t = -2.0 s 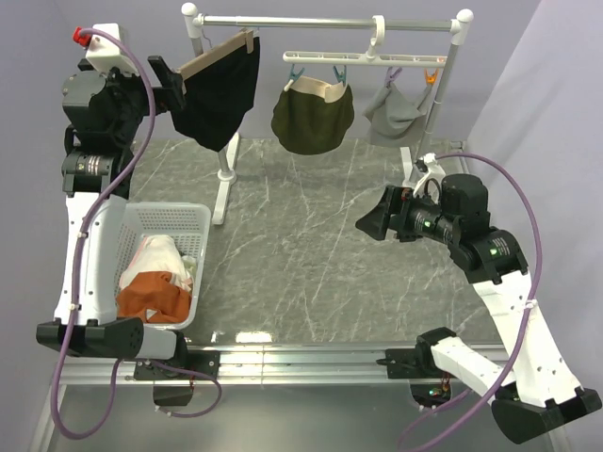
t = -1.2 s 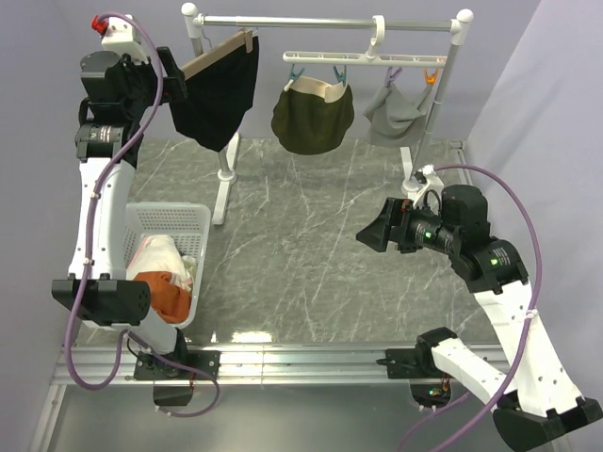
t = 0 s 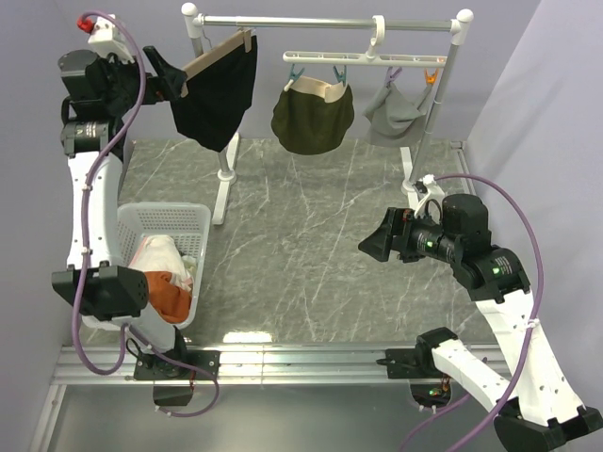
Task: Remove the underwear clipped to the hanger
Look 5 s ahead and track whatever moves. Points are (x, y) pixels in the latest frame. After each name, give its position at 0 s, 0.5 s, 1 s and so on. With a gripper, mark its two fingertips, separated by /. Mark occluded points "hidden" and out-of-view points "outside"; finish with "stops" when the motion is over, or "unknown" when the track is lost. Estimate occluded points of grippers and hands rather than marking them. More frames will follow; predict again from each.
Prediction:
black underwear: (215, 96) (217, 96) (239, 83) (244, 81) (242, 86) (251, 97) (237, 109) (252, 148) (269, 218) (310, 294) (319, 299)
tan clip hanger: (215, 54) (215, 53) (213, 53) (214, 51) (217, 45) (219, 45) (219, 60) (219, 99) (220, 176) (256, 239) (280, 237)
robot's left gripper: (154, 77)/(186, 74) (182, 75)/(212, 76) (197, 73)/(205, 73) (211, 64)/(219, 64) (209, 43)/(217, 44) (215, 43)/(224, 44) (208, 44)/(218, 45) (197, 88)/(206, 89) (175, 175)/(182, 181) (220, 224)/(222, 231) (255, 208)/(255, 212)
robot's right gripper: (360, 245)/(386, 243) (360, 245)/(386, 244) (359, 244)/(384, 243) (357, 242)/(383, 242) (355, 243)/(380, 244) (350, 247)/(376, 248) (349, 247)/(374, 248) (348, 247)/(373, 248) (347, 221)/(367, 211) (344, 236)/(355, 211) (337, 263)/(339, 234)

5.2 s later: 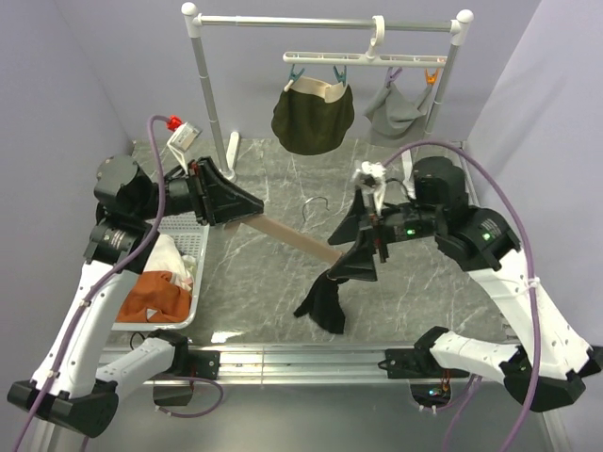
black underwear: (323, 301) (323, 299) (317, 288) (309, 273) (301, 276) (307, 278) (307, 278) (307, 277) (305, 282) (301, 290) (298, 293)
tan clip hanger: (291, 236) (293, 232) (301, 209) (323, 193) (316, 207) hidden (334, 207) (331, 207) (330, 210) (340, 212) (374, 216)
robot's left gripper: (262, 204)/(262, 207) (271, 204)/(270, 207) (234, 175)/(255, 182) (254, 190)/(277, 201) (306, 221)/(339, 248) (310, 225)/(335, 244) (288, 233)/(318, 257) (306, 234)/(335, 261) (313, 236)/(320, 242) (295, 224)/(328, 251) (312, 278)/(340, 304)
robot's right gripper: (327, 272)/(327, 242) (300, 249)/(300, 248) (298, 228)/(299, 226) (322, 197)/(325, 199) (321, 208)/(323, 211) (321, 210)/(324, 212) (329, 215)/(331, 217) (323, 211)/(325, 214) (318, 214)/(320, 217) (321, 213)/(323, 216) (379, 222)/(381, 225)

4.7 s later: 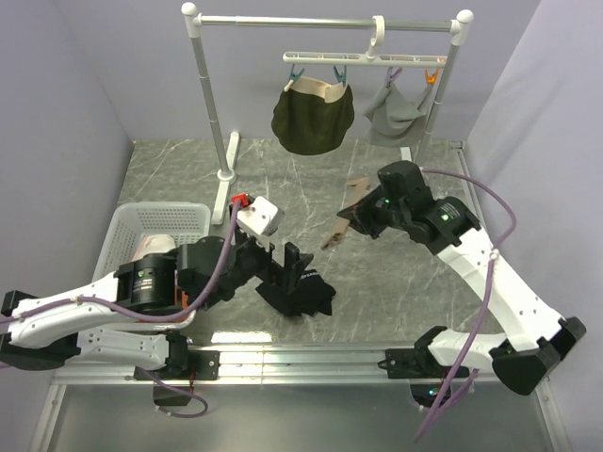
black underwear: (298, 293) (298, 293) (298, 293) (282, 276) (189, 195) (173, 249) (177, 253) stops
tan clip hanger: (347, 213) (397, 219) (396, 221) (393, 221) (378, 219) (351, 222) (322, 225) hidden hidden hidden hidden
robot's left gripper: (281, 230)/(315, 257) (301, 309)/(325, 334) (300, 289)/(325, 307) (306, 294)/(306, 294) (195, 202)/(195, 202) (160, 233)/(196, 226) (255, 232)/(281, 251) (293, 244)/(320, 271) (288, 236)/(319, 261) (293, 234)/(311, 249) (295, 240)/(303, 248)
robot's right gripper: (341, 214)/(343, 217) (390, 224)/(392, 226) (389, 226)/(391, 228) (387, 225)/(389, 228) (372, 223)/(375, 225) (354, 222)/(356, 224) (313, 231)/(316, 233) (309, 229)/(312, 232) (306, 229)/(309, 232) (299, 232)/(301, 234) (294, 232)/(296, 234)

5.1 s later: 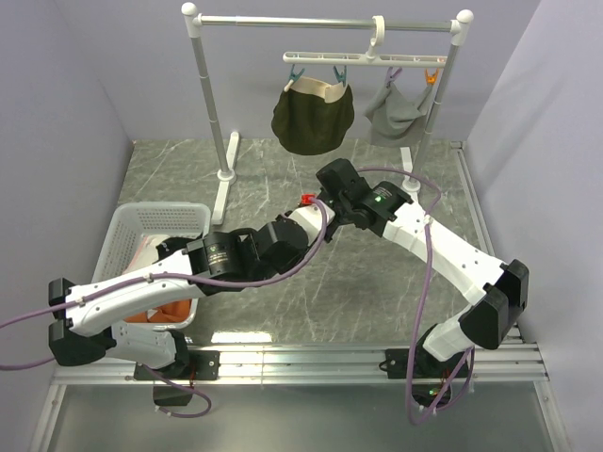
tan clip hanger: hidden hidden hidden hidden (215, 123) (227, 69) (222, 53) (221, 67) (221, 83) (220, 90) (215, 66)
robot's left gripper: (293, 240)/(301, 248) (282, 241)/(291, 248) (273, 245)/(282, 252) (219, 206)/(230, 207) (210, 115)/(221, 114) (221, 60)/(230, 58) (211, 47)/(221, 44) (202, 52)/(211, 49) (188, 41)/(198, 38) (205, 86)/(214, 84) (192, 44)/(201, 40)
robot's right gripper: (292, 231)/(294, 234) (283, 223)/(300, 240) (299, 206)/(317, 226) (340, 193)/(357, 210) (343, 212)/(361, 225) (345, 220)/(364, 231) (345, 224)/(364, 234) (344, 227)/(363, 237) (342, 229)/(362, 239) stops

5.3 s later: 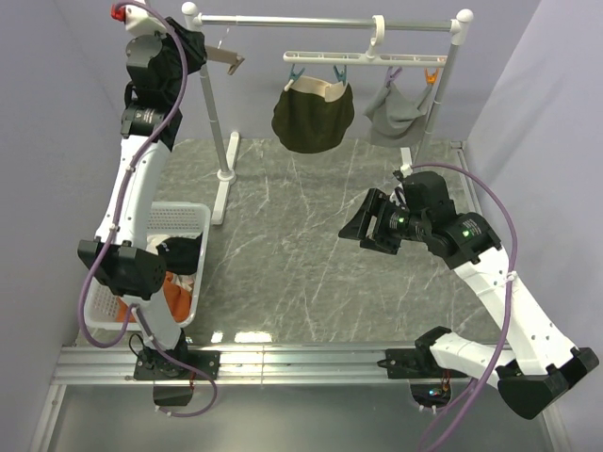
tan clip hanger: (212, 53) (207, 42) (200, 47) (203, 59) (209, 63) stops
olive green underwear: (313, 115) (313, 116) (312, 120) (312, 122) (313, 118) (313, 114) (313, 117) (313, 118) (314, 123) (317, 134) (320, 144)
robot's left gripper: (193, 39)/(201, 34) (187, 28)/(196, 24) (176, 30)/(185, 26) (173, 58)/(182, 54) (180, 87)/(201, 78) (198, 135)/(227, 128) (270, 163)/(300, 171) (268, 156)/(298, 169) (268, 122)/(293, 134) (304, 153)/(304, 153) (316, 155)/(317, 155)
robot's right gripper: (340, 233)/(360, 243) (337, 232)/(358, 242) (337, 232)/(357, 242) (337, 232)/(357, 242) (337, 233)/(357, 242) (341, 219)/(370, 228) (347, 171)/(377, 181) (346, 172)/(376, 181) (343, 176)/(373, 183) (341, 175)/(370, 182) (342, 145)/(371, 153)

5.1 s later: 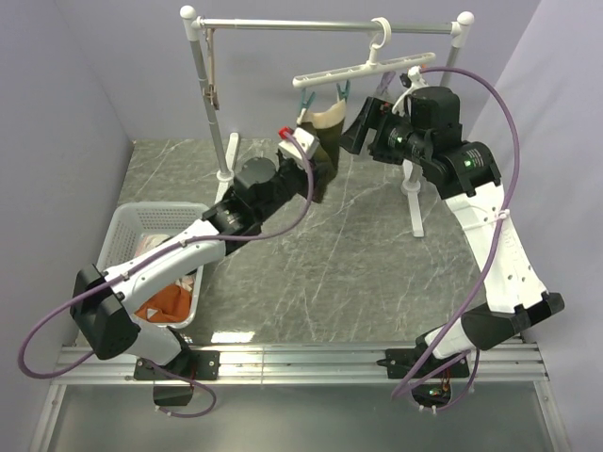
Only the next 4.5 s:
olive green underwear: (320, 147) (330, 155) (341, 154) (339, 151) (337, 154) (330, 157) (323, 153) (327, 152) (329, 153) (333, 153)
robot's left gripper: (325, 163)/(326, 164) (326, 177)/(327, 178) (335, 191)/(336, 192) (339, 178)/(340, 178) (343, 183)/(344, 184) (342, 188)/(342, 188) (335, 182)/(335, 182) (338, 185)/(339, 186) (339, 187)/(339, 188) (344, 187)/(344, 187)
robot's right gripper: (339, 140)/(368, 147) (327, 117)/(355, 122) (313, 115)/(340, 117) (311, 111)/(340, 110) (308, 119)/(322, 117) (309, 114)/(335, 113) (319, 115)/(354, 113) (330, 112)/(366, 109) (332, 95)/(366, 93) (332, 80)/(360, 79)

